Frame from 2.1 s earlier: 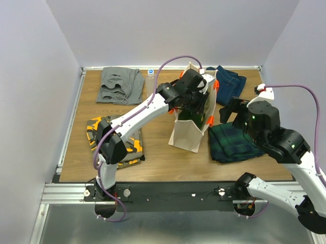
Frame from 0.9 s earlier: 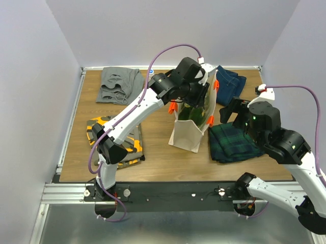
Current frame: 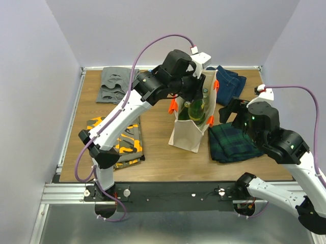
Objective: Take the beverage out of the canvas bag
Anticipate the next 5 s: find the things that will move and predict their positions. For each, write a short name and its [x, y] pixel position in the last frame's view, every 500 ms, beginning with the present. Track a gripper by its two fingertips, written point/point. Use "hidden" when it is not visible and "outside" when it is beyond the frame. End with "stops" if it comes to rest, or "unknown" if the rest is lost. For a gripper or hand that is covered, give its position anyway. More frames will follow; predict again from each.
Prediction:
green bottle with yellow label: [197, 107] [192, 102] [186, 96] [177, 90] [168, 85] stops
robot's left gripper: [198, 93]/[203, 96] [195, 86]/[200, 90] [190, 79]/[196, 83] [183, 73]/[188, 76] [170, 64]/[176, 67] [161, 71]/[166, 73] [162, 70]/[167, 71] [167, 71]/[172, 72] stops
robot's right gripper: [221, 109]/[240, 113] [221, 109]/[240, 113] [221, 109]/[240, 113] [221, 109]/[240, 113] [219, 109]/[238, 113] [219, 109]/[238, 113] [217, 109]/[236, 113] [215, 109]/[235, 113] [212, 108]/[232, 111] [211, 107]/[231, 109] [211, 106]/[231, 108]

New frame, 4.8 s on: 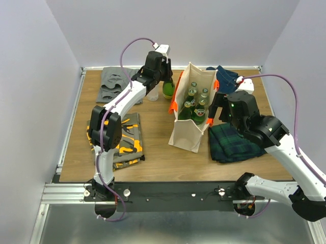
robot's left gripper: [167, 72]/[171, 73] [166, 73]/[170, 74] [165, 75]/[169, 76] [164, 75]/[169, 75] [164, 75]/[168, 75] [163, 75]/[168, 75] [163, 68]/[171, 69] [160, 65]/[175, 68] [165, 63]/[180, 68] [180, 80]/[194, 89] [183, 86]/[197, 96]
robot's right gripper: [210, 107]/[230, 109] [209, 105]/[229, 107] [209, 104]/[229, 106] [209, 103]/[229, 105] [209, 103]/[229, 105] [209, 103]/[229, 105] [209, 103]/[229, 105] [209, 102]/[229, 104] [204, 106]/[224, 106] [206, 106]/[226, 105] [218, 101]/[240, 104]

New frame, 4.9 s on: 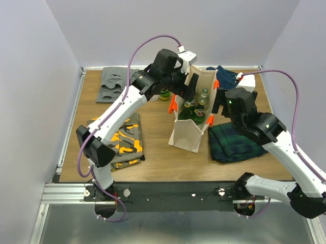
robot's left gripper: [181, 85]/[195, 94] [187, 92]/[200, 102] [186, 97]/[199, 107] [185, 99]/[198, 108] [184, 98]/[197, 106] [184, 97]/[196, 104] [184, 98]/[195, 104] [182, 102]/[193, 108] [184, 101]/[193, 105] [183, 101]/[193, 107] [184, 103]/[191, 107]
robot's right gripper: [217, 101]/[238, 104] [219, 99]/[241, 102] [232, 93]/[252, 100] [231, 90]/[248, 98] [230, 88]/[246, 95] stops

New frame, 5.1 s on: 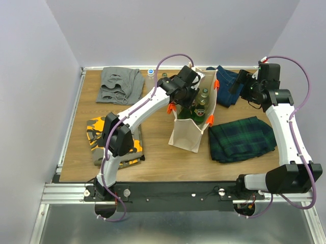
green bottle with red label: [186, 113] [186, 113] [186, 111] [186, 110] [187, 108] [188, 105] [188, 103] [188, 101] [187, 98] [184, 94] [180, 88]
robot's left gripper: [185, 104]/[190, 106] [186, 104]/[190, 106] [186, 102]/[191, 104] [186, 101]/[191, 104] [188, 97]/[192, 99] [188, 94]/[193, 96] [188, 89]/[193, 92] [188, 86]/[193, 89] [187, 81]/[192, 84] [185, 77]/[190, 80] [180, 70]/[186, 73]

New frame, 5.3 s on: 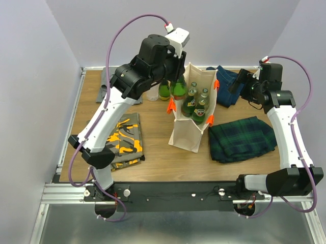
green bottle with red label: [178, 85] [170, 84] [157, 84] [151, 90] [153, 92] [158, 92] [162, 95] [163, 97] [163, 98] stops
robot's left gripper: [178, 66]/[184, 69] [171, 62]/[177, 65] [154, 65]/[160, 66] [148, 73]/[154, 75] [151, 78]/[156, 80] [156, 76]/[162, 78] [160, 81]/[166, 82] [161, 82]/[166, 83] [162, 85]/[167, 86] [163, 84]/[168, 85] [165, 84]/[169, 86]

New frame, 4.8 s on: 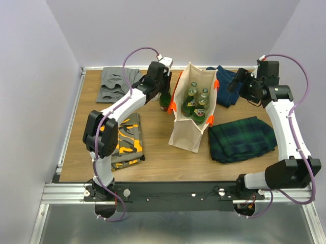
robot's left gripper: [164, 84]/[169, 86] [165, 84]/[170, 86] [165, 85]/[170, 86] [166, 82]/[173, 84] [162, 77]/[174, 80] [155, 67]/[172, 72] [173, 67]/[189, 75] [185, 81]/[199, 91] [192, 88]/[205, 97] [199, 92]/[211, 101] [198, 96]/[210, 104]

